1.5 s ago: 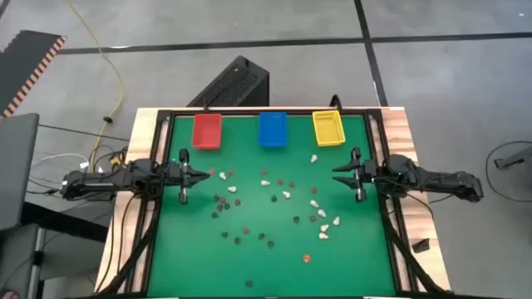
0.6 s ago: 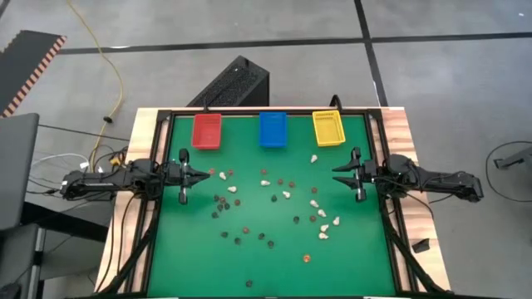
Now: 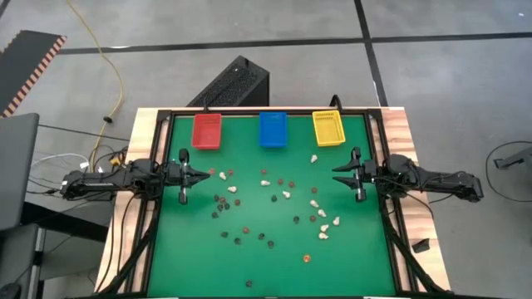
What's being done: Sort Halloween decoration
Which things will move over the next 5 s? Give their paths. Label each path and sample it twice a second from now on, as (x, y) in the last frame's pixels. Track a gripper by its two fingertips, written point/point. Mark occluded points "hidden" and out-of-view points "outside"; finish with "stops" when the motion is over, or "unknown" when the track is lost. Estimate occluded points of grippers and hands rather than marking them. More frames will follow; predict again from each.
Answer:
robot's left gripper: (210, 176)/(210, 176) (210, 176)/(210, 176) (210, 176)/(210, 176) (209, 174)/(209, 174) (203, 159)/(203, 159) (199, 155)/(200, 156) (200, 150)/(200, 158) (203, 148)/(205, 156) stops
robot's right gripper: (331, 178)/(331, 171) (331, 178)/(331, 171) (331, 178)/(331, 171) (332, 178)/(331, 171) (340, 166)/(339, 159) (342, 158)/(342, 151) (329, 161)/(332, 150) (319, 172)/(322, 163) (314, 188)/(317, 178) (312, 194)/(314, 182) (311, 196)/(313, 184)

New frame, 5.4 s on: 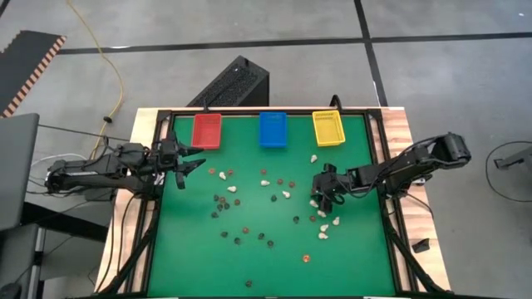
small orange pumpkin: (314, 190) (314, 190) (313, 190) (298, 178) (285, 155) (267, 146) (239, 140) (217, 139) (209, 133) (211, 130) (205, 135)
robot's right gripper: (309, 196)/(312, 185) (310, 193)/(311, 187) (310, 193)/(311, 187) (293, 178)/(295, 173) (282, 155)/(284, 150) (270, 145)/(273, 140) (235, 142)/(237, 137) (213, 140)/(215, 135) (206, 133)/(209, 129) (211, 131)/(214, 127) (210, 133)/(215, 127)

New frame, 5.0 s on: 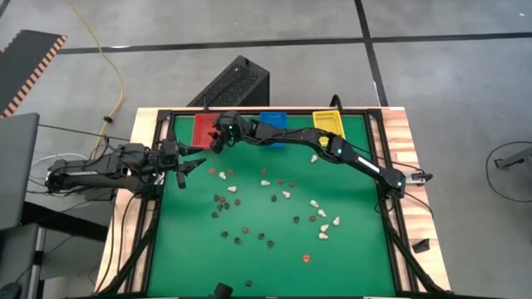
small orange pumpkin: (292, 184) (292, 184) (292, 184) (292, 184) (292, 184) (292, 184) (291, 184) (291, 184) (286, 175) (272, 163) (244, 152)
robot's right gripper: (210, 133)/(215, 127) (220, 138)/(222, 129) (275, 136)/(276, 128) (307, 158)/(310, 151) (302, 181)/(306, 173) (289, 184)/(293, 175) (288, 188)/(292, 179) (290, 187)/(292, 182) (287, 180)/(290, 176) (271, 162)/(274, 158) (241, 151)/(243, 147)

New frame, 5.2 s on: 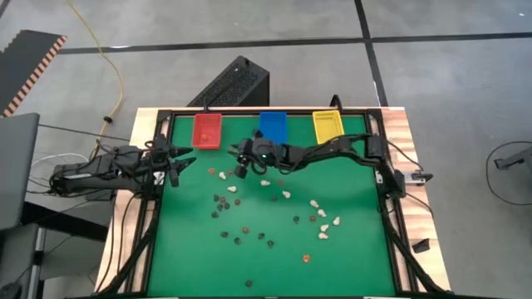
small orange pumpkin: (231, 149) (214, 141) (210, 138) (209, 136) (209, 134) (208, 137) stops
robot's right gripper: (229, 149)/(231, 145) (211, 140)/(214, 136) (205, 135)/(208, 132) (208, 133)/(211, 129) (208, 135)/(213, 131) (207, 135)/(213, 128) (217, 131)/(221, 122) (281, 145)/(284, 135) (291, 176)/(296, 167) stops

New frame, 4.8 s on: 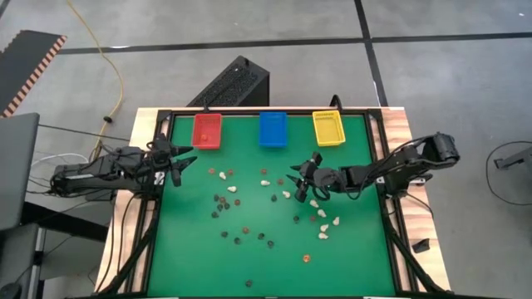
small orange pumpkin: (280, 182) (280, 182) (280, 182) (280, 182) (276, 177) (267, 166) (258, 155) (251, 140) (238, 130) (217, 130) (208, 130)
robot's right gripper: (286, 175)/(290, 168) (286, 176)/(290, 168) (277, 181)/(280, 173) (276, 185)/(278, 178) (277, 183)/(280, 177) (277, 182)/(279, 177) (261, 162)/(264, 158) (247, 138)/(249, 133) (238, 129)/(241, 125) (213, 129)/(215, 125) (204, 132)/(207, 128)

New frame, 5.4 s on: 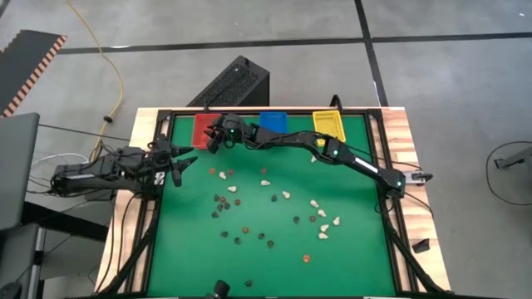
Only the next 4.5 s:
robot's right gripper: (206, 130)/(210, 126) (206, 131)/(212, 125) (207, 121)/(212, 112) (278, 119)/(282, 107) (319, 157)/(325, 146) (295, 197)/(300, 187) (309, 220)/(315, 211) (314, 220)/(319, 212) stops

